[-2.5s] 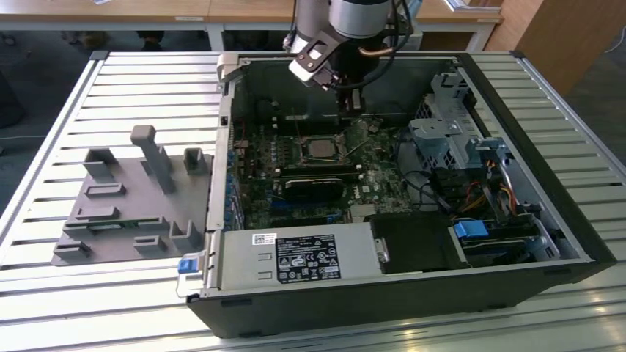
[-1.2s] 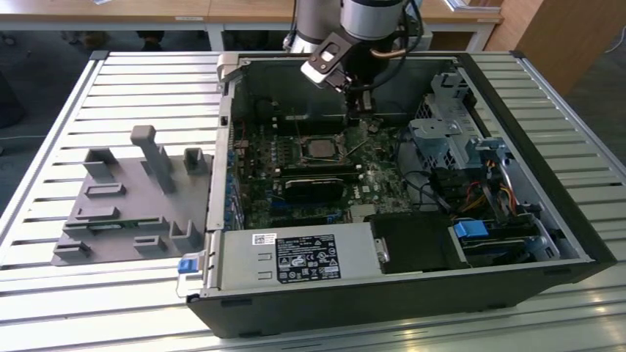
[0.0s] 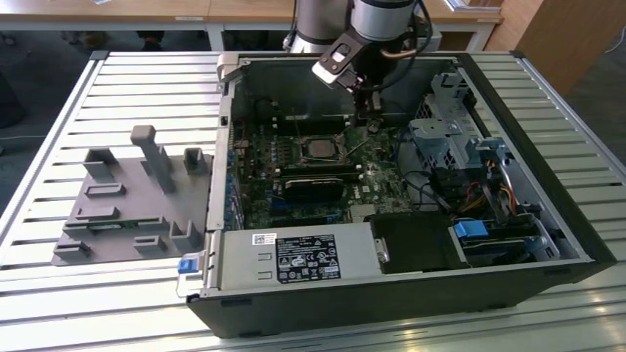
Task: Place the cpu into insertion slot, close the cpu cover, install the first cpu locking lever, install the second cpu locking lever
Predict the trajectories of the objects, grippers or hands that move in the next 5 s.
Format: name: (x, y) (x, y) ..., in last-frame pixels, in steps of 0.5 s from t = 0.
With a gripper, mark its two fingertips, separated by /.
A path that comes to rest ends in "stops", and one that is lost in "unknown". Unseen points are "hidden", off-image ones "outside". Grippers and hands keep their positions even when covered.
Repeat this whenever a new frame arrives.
gripper: (358, 130)/(358, 130) (360, 130)/(360, 129) (363, 130)/(362, 129) (365, 129)/(365, 129) (367, 129)/(367, 129) (370, 129)/(370, 129) (373, 129)/(373, 129) stops

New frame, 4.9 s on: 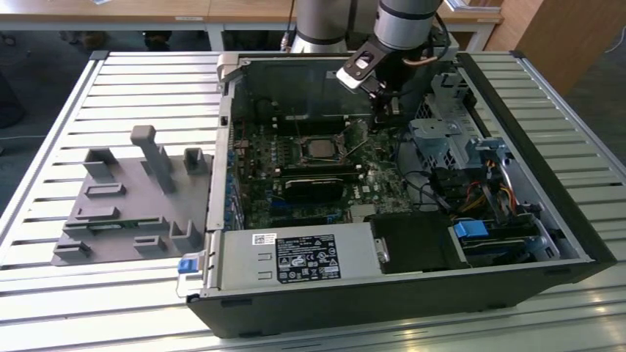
metal CPU socket cover: (353, 138) (351, 137) (349, 137) (346, 136) (343, 136) (340, 136) (336, 136) (333, 139) (329, 142) (325, 145) (322, 148)
gripper: (374, 133)/(374, 133) (372, 134)/(372, 134) (367, 134)/(366, 134) (361, 135)/(361, 135) (356, 135)/(356, 135) (352, 136)/(351, 136) (348, 136)/(347, 136) (345, 137)/(345, 137) (343, 138)/(343, 138) (341, 139)/(341, 138) (336, 139)/(336, 139)

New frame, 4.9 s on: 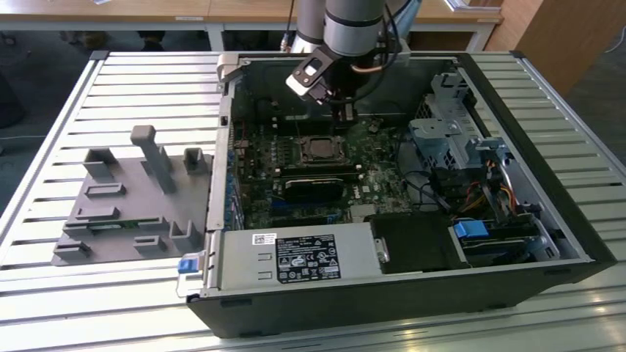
gripper: (337, 139)/(337, 139) (333, 139)/(333, 139) (330, 139)/(330, 139) (327, 139)/(327, 139) (325, 139)/(325, 139) (323, 140)/(323, 139) (322, 140)/(322, 139) (322, 140)/(322, 139) (322, 139)/(322, 138) stops

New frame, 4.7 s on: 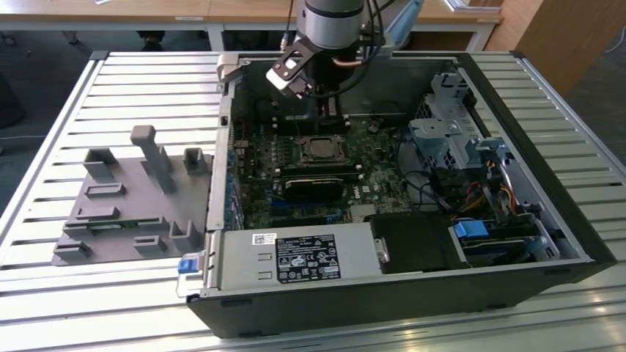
gripper: (322, 136)/(322, 136) (323, 134)/(323, 134) (323, 132)/(323, 132) (323, 130)/(323, 130) (323, 127)/(323, 127) (324, 125)/(324, 125) (324, 122)/(324, 122) (324, 119)/(324, 119) stops

